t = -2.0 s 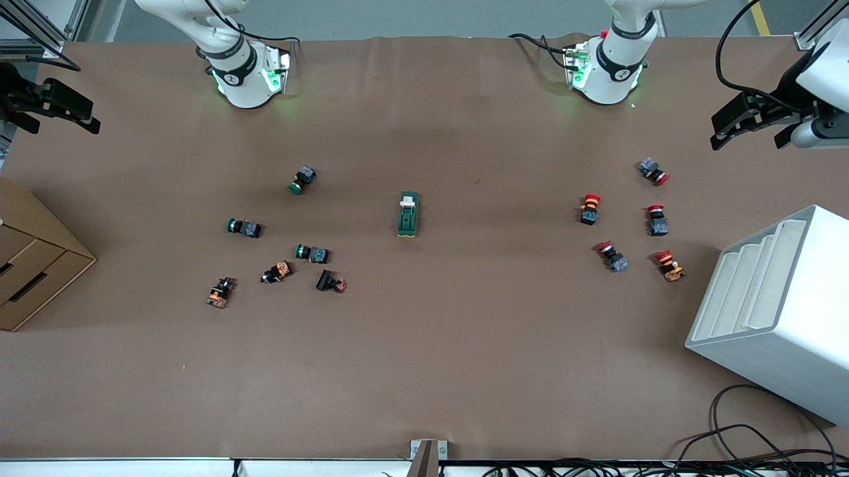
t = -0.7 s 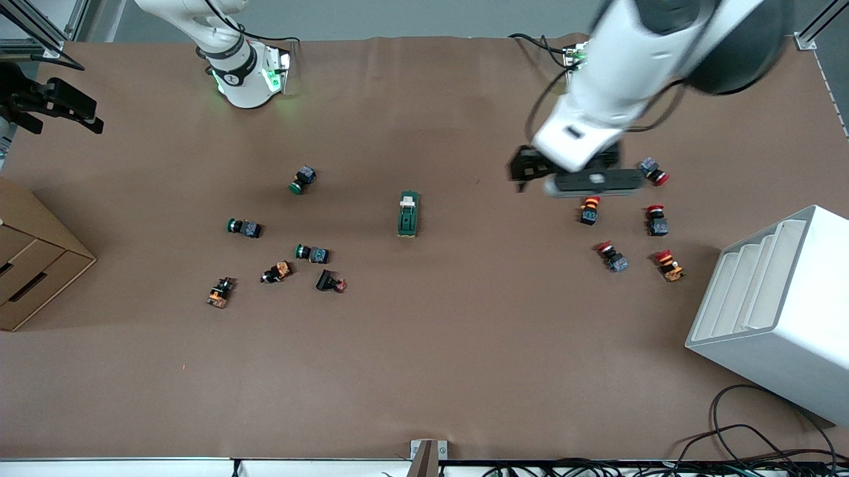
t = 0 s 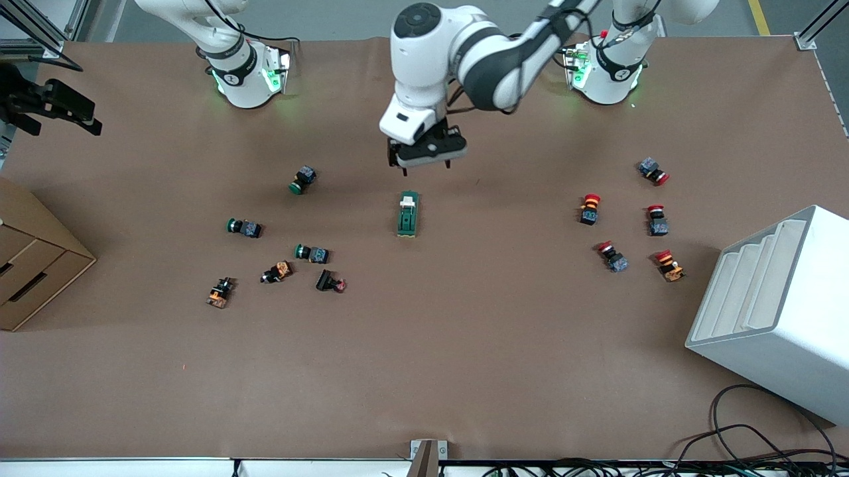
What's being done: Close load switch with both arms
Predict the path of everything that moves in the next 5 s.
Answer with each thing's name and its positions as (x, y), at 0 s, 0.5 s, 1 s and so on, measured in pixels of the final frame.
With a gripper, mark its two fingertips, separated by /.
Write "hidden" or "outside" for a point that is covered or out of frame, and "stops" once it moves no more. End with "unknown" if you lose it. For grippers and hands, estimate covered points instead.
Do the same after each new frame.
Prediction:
robot's left gripper: (405, 173)/(444, 166) (392, 155)/(426, 148) (392, 160)/(423, 155) (392, 169)/(422, 168) (393, 179)/(424, 179) (394, 185)/(425, 187) stops
robot's right gripper: (41, 131)/(98, 130) (65, 179)/(118, 178) (125, 213)/(174, 214) (247, 204)/(288, 219) (341, 197)/(377, 215) (375, 197)/(408, 209) (404, 190)/(434, 202) (406, 189)/(435, 202) (407, 193)/(436, 206) (405, 200)/(433, 214) (404, 201)/(432, 216)

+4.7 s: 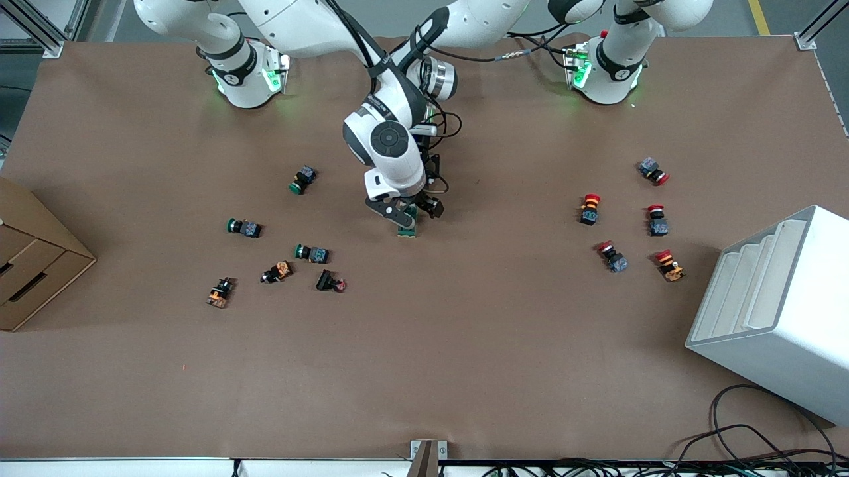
robot's left gripper: (395, 189)/(425, 193) (395, 189)/(425, 193) (395, 190)/(425, 193) (395, 190)/(425, 193) (395, 190)/(425, 193) (395, 190)/(425, 193) (396, 192)/(426, 193) (387, 197)/(419, 193) (384, 217)/(419, 203) (451, 252)/(487, 228) (544, 280)/(584, 254)
robot's right gripper: (404, 200)/(432, 214) (403, 213)/(431, 229) (404, 220)/(431, 236) (406, 224)/(434, 240) (406, 228)/(433, 245) (402, 237)/(429, 253) (371, 248)/(402, 264) (288, 254)/(325, 262) (171, 244)/(214, 241) (106, 225)/(155, 221) (71, 222)/(123, 219)

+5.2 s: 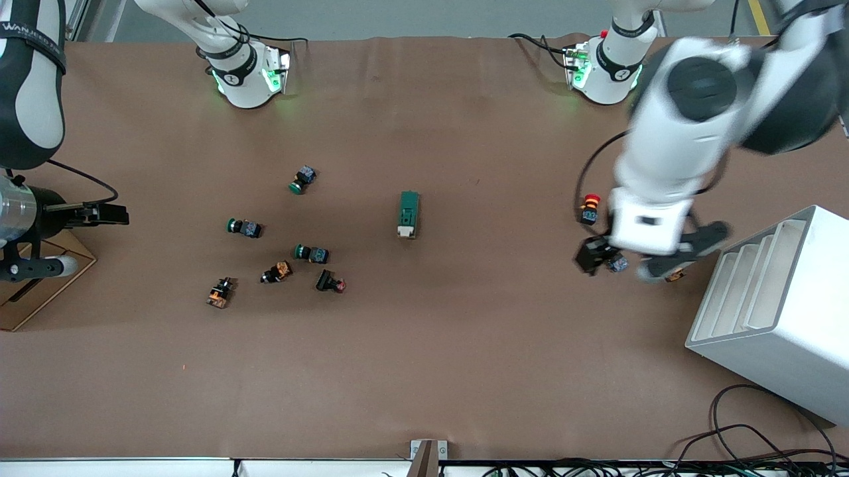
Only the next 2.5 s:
robot's left gripper: (589, 272)/(633, 248) (717, 211)/(773, 198) (744, 161)/(806, 154) (736, 129)/(798, 127) (728, 116)/(788, 117) (720, 122)/(779, 122)
robot's right gripper: (73, 223)/(125, 219) (73, 213)/(126, 208) (54, 199)/(109, 195) (38, 175)/(93, 172) (37, 167)/(91, 168) (40, 147)/(96, 147)

